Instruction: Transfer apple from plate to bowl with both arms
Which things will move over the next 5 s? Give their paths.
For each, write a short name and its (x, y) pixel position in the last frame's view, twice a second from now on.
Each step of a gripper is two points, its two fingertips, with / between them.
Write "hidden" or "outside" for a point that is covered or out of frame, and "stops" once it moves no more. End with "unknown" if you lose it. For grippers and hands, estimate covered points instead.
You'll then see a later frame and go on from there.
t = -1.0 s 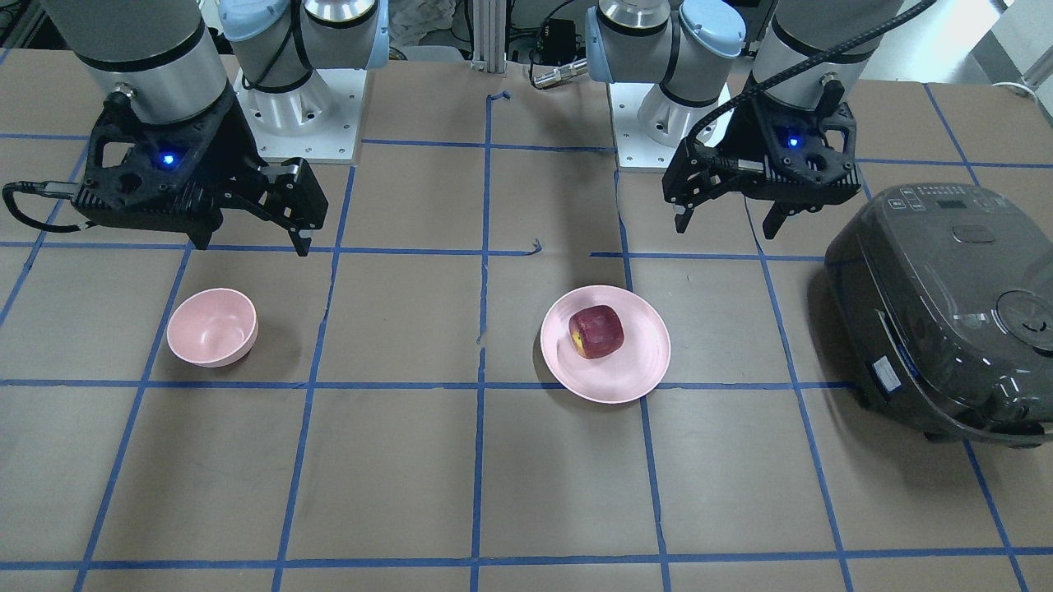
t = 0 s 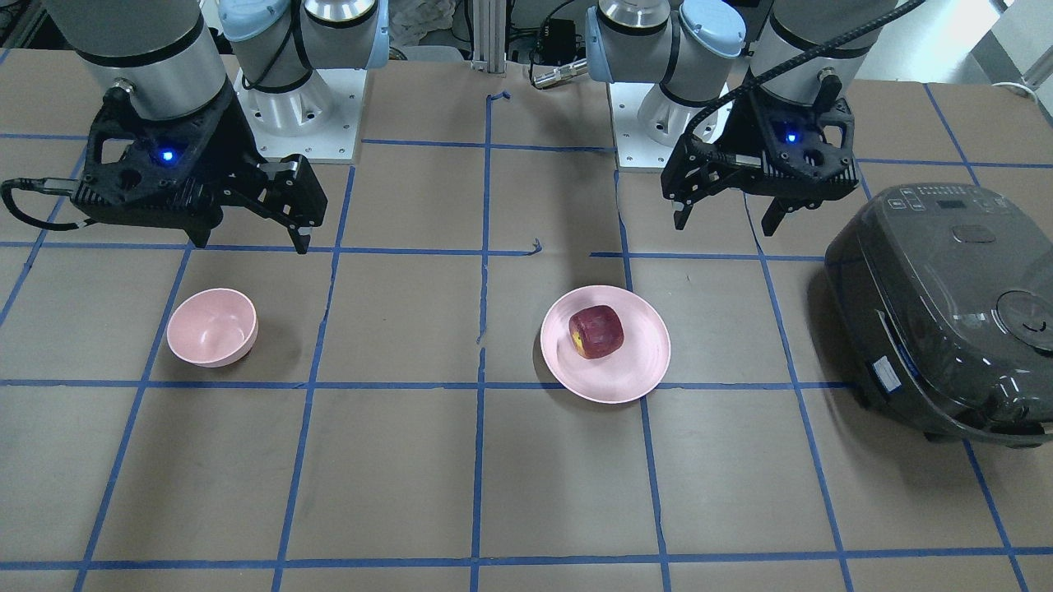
dark red apple: (596, 332) (596, 332) (596, 332) (596, 332) (596, 332) (596, 332) (596, 332) (594, 331) (592, 329) (585, 328) (565, 329)
small pink bowl: (212, 327) (212, 327) (212, 327) (212, 327) (212, 327) (212, 327) (212, 327) (211, 329) (209, 333) (224, 335) (285, 335)
robot's left gripper: (762, 230)/(682, 225) (763, 230)/(682, 226) (761, 233)/(681, 229) (757, 239)/(678, 236) (758, 246)/(679, 243) (733, 305)/(663, 310) (667, 330)/(613, 349) (640, 334)/(590, 355) (622, 338)/(577, 354) (605, 336)/(567, 348) (615, 349)/(571, 354)
robot's right gripper: (301, 245)/(210, 239) (302, 245)/(211, 239) (302, 245)/(211, 239) (301, 245)/(210, 239) (302, 245)/(212, 239) (289, 251)/(199, 246) (206, 292)/(128, 288) (199, 337)/(143, 336) (181, 340)/(170, 340) (197, 347)/(192, 347) (311, 350)/(308, 350)

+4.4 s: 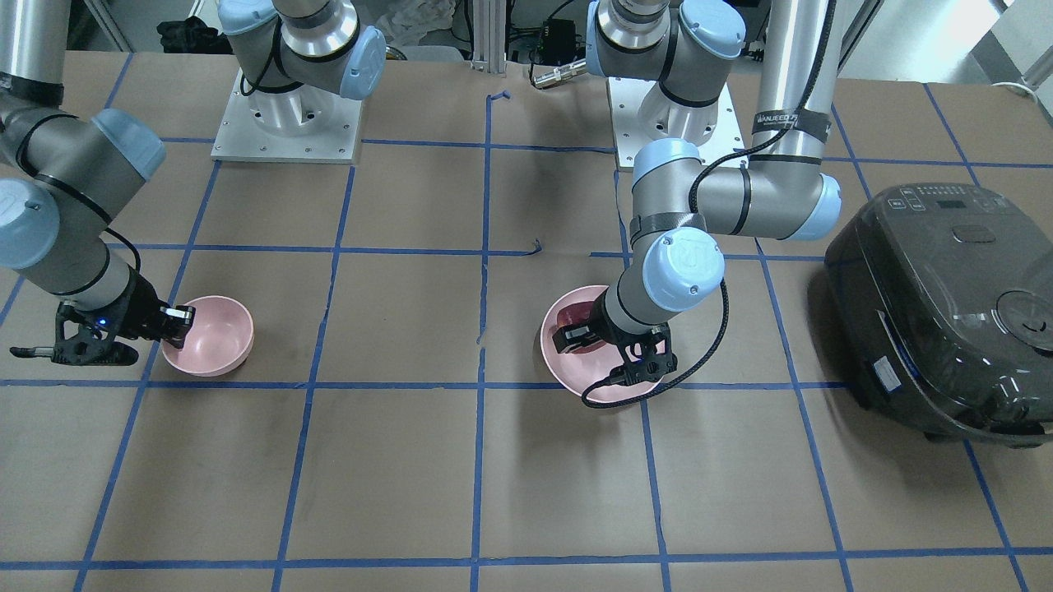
dark red apple: (591, 327) (570, 328) (550, 329) (530, 330) (489, 333) (445, 336) (402, 338) stops
small pink bowl: (207, 335) (268, 335) (329, 334) (391, 334) stops
robot's left gripper: (605, 337)/(568, 349) (612, 346)/(570, 354) (609, 350)/(562, 347) (558, 341)/(511, 334) (506, 344)/(459, 336) (452, 342)/(406, 336) (415, 340)/(369, 338) (417, 340)/(367, 339) (434, 343)/(372, 336) (521, 318)/(454, 307) (691, 271)/(615, 267)
robot's right gripper: (183, 342)/(177, 342) (281, 354)/(277, 354) (360, 338)/(357, 338) (371, 335)/(343, 335) (353, 301)/(281, 300) (320, 233)/(232, 230) (303, 226)/(213, 221) stops

